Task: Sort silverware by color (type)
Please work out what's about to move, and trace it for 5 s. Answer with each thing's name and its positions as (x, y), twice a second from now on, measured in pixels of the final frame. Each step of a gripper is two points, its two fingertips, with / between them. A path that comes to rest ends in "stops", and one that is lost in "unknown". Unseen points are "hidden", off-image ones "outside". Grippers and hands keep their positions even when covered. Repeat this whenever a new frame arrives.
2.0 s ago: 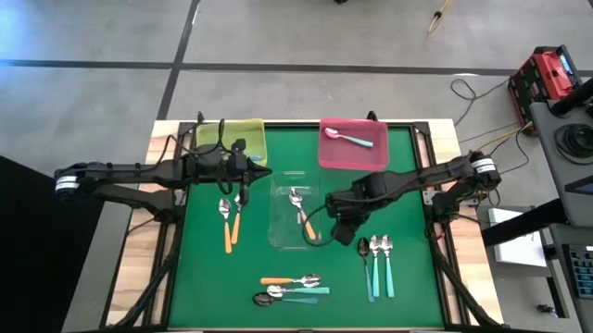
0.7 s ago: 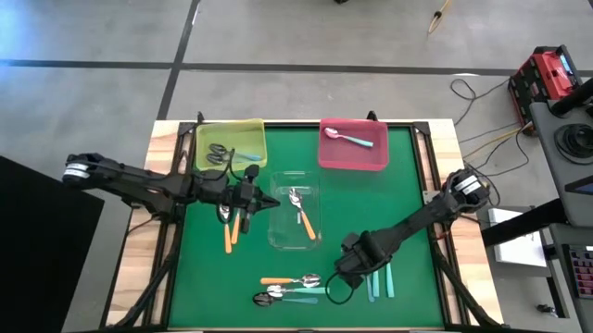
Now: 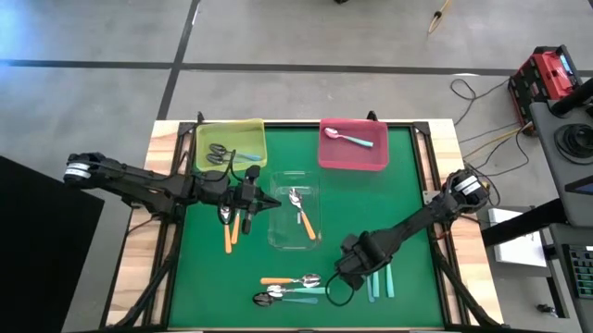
silver spoon with teal handle: (375, 265) (375, 265) (375, 265) (375, 265) (375, 265) (377, 266) (376, 264) (370, 251) (357, 215) (347, 167) (345, 136)
robot's left gripper: (281, 204)/(281, 204) (281, 205)/(281, 205) (280, 209)/(280, 209) (280, 210)/(280, 210) (280, 210)/(280, 210) (280, 210)/(280, 210) (280, 210)/(280, 210) (281, 203)/(281, 203) (281, 196)/(281, 196) (276, 157)/(276, 157) (266, 129)/(266, 129)
robot's right gripper: (365, 265)/(366, 264) (345, 280)/(345, 279) (371, 269)/(379, 261) (375, 268)/(383, 262) (373, 269)/(381, 263) (374, 268)/(377, 266) (373, 266)/(375, 265) (368, 252)/(369, 251) (354, 216)/(355, 214) (338, 164)/(340, 163) (337, 127)/(338, 126)

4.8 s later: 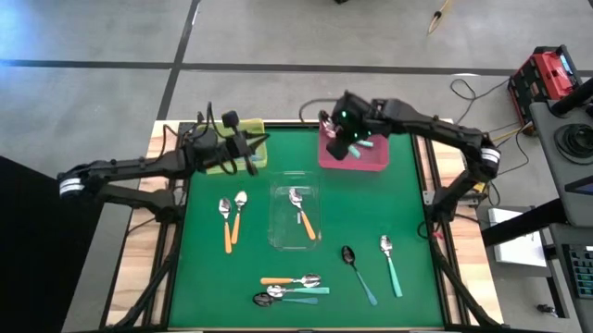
silver spoon with teal handle: (341, 137) (351, 134) (358, 133) (356, 137) (353, 140) (351, 143) (349, 146) stops
robot's right gripper: (337, 136)/(338, 135) (345, 131)/(345, 129) (357, 133)/(357, 131) (356, 140)/(356, 139) (353, 144)/(353, 142) (349, 146)/(349, 144) (347, 147)/(347, 146) stops

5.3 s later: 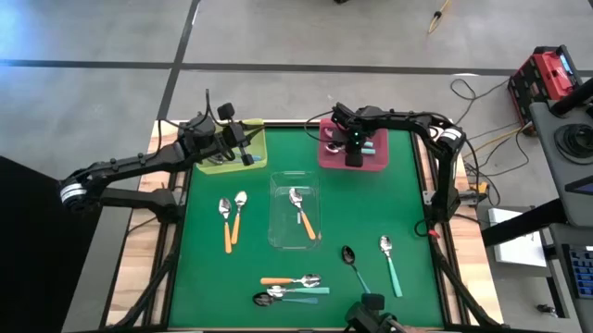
robot's left gripper: (264, 126)/(264, 126) (264, 126)/(264, 126) (264, 126)/(264, 126) (264, 126)/(264, 126) (264, 126)/(264, 126) (264, 126)/(264, 126) (264, 126)/(264, 126) (262, 148)/(262, 148) (237, 184)/(237, 184) (237, 202)/(237, 202) (237, 212)/(240, 213)
robot's right gripper: (349, 151)/(349, 150) (349, 151)/(349, 150) (348, 151)/(348, 149) (348, 152)/(348, 149) (348, 152)/(348, 148) (350, 146)/(351, 142) (347, 137)/(348, 135) (331, 139)/(332, 137) (328, 149)/(329, 147) stops

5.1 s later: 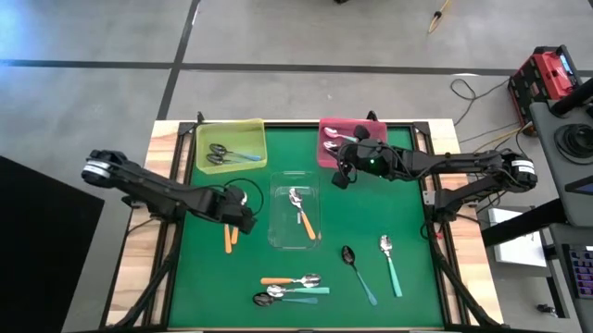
silver spoon with orange handle: (238, 217) (238, 217) (238, 217) (239, 216) (240, 213) (244, 211) (253, 217) (263, 222) (273, 225) (283, 228) (286, 225)
robot's left gripper: (236, 212)/(240, 215) (233, 213)/(241, 218) (234, 213)/(241, 218) (237, 214)/(240, 217) (238, 213)/(240, 214) (243, 202)/(244, 203) (263, 198)/(263, 201) (265, 222)/(264, 225) (280, 230)/(279, 233) (283, 232)/(282, 235) (287, 230)/(286, 233)
robot's right gripper: (327, 151)/(328, 150) (327, 151)/(328, 150) (327, 151)/(328, 150) (327, 152)/(328, 150) (327, 152)/(328, 151) (326, 154)/(327, 153) (319, 163)/(319, 161) (302, 191)/(302, 189) (296, 204)/(292, 197) (298, 212)/(289, 195) (292, 226)/(281, 210)

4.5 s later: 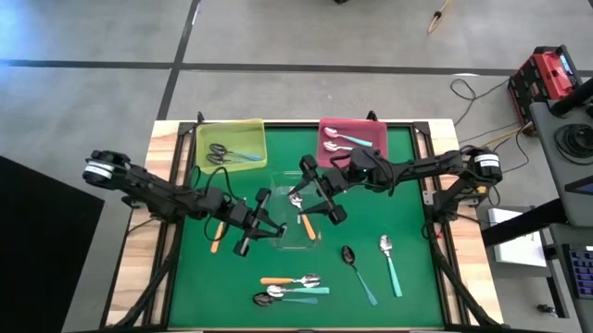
silver spoon with orange handle: (283, 228) (286, 225) (290, 222) (291, 221) (289, 217) (286, 208) (283, 198) (283, 201) (285, 207) (287, 213) (286, 214)
robot's left gripper: (283, 232)/(282, 235) (287, 230)/(286, 233) (292, 222)/(291, 225) (292, 222)/(291, 225) (294, 209)/(289, 222) (276, 175)/(276, 191) (247, 146)/(253, 160) (236, 137)/(244, 149) stops
robot's right gripper: (298, 212)/(289, 195) (292, 226)/(281, 210) (291, 225)/(280, 211) (285, 219)/(285, 218) (284, 216)/(284, 215) (273, 189)/(273, 189) (273, 171)/(274, 171) (273, 170)/(274, 170) (287, 183)/(287, 182) (286, 185)/(286, 184) (284, 187)/(284, 187)

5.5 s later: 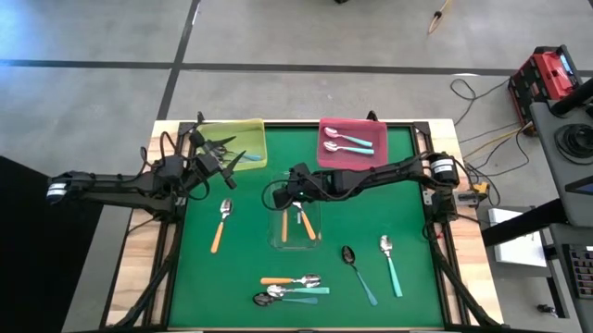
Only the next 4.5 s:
robot's right gripper: (283, 190)/(283, 189) (278, 193)/(279, 193) (281, 193)/(281, 193) (283, 194)/(283, 193) (283, 193)/(283, 193) (278, 193)/(278, 193) (277, 198)/(277, 198) stops

